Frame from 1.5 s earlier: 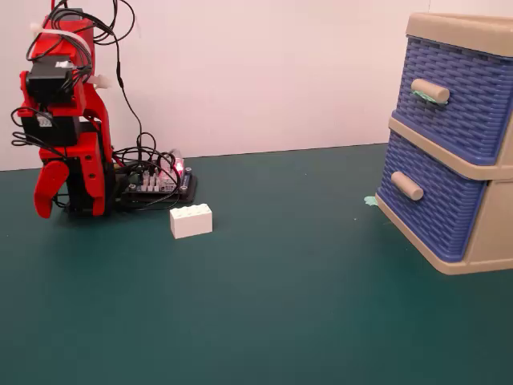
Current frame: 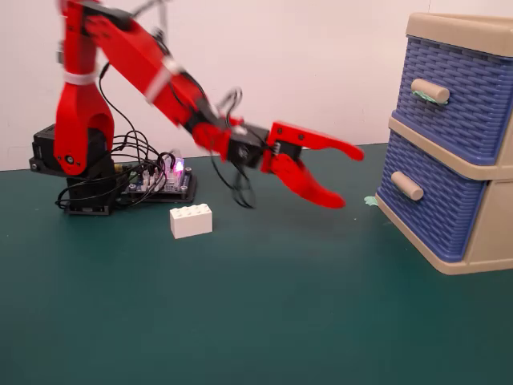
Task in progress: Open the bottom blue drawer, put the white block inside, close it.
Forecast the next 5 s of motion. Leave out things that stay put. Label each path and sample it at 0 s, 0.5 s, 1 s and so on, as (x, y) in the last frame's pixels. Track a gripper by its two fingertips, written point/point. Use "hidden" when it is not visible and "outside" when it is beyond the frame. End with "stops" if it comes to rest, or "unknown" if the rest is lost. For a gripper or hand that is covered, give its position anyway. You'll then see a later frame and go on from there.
white block: (191, 221) (191, 221) (191, 221) (191, 221) (191, 221) (191, 221) (191, 221) (190, 221) (188, 216) (188, 208) (303, 114)
blue drawer with beige handle: (454, 193) (454, 193) (454, 193) (445, 193) (414, 195) stops
gripper: (358, 176)/(364, 142) (394, 174)/(388, 143) (414, 178)/(415, 162) (405, 170)/(406, 162) (322, 162)/(322, 162) (271, 133)/(285, 102) (205, 158)/(223, 163) (199, 201)/(214, 212) (195, 214)/(209, 224) (201, 222)/(207, 225) (323, 60)/(333, 51)

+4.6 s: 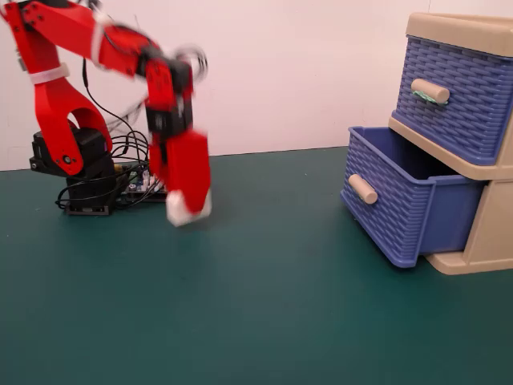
white block: (188, 206) (332, 91) (386, 126) hidden hidden hidden hidden hidden hidden hidden hidden
blue drawer with beige handle: (414, 195) (414, 195) (414, 195) (414, 195) (415, 195) (432, 194) (455, 193) stops
gripper: (203, 208)/(210, 211) (360, 53)/(369, 43) (397, 93)/(407, 84) (357, 95)/(385, 72) (334, 153)/(358, 135) (373, 174)/(395, 152) (414, 157)/(432, 129) (144, 98)/(189, 78) (37, 235)/(77, 231) (48, 229)/(84, 225) unknown

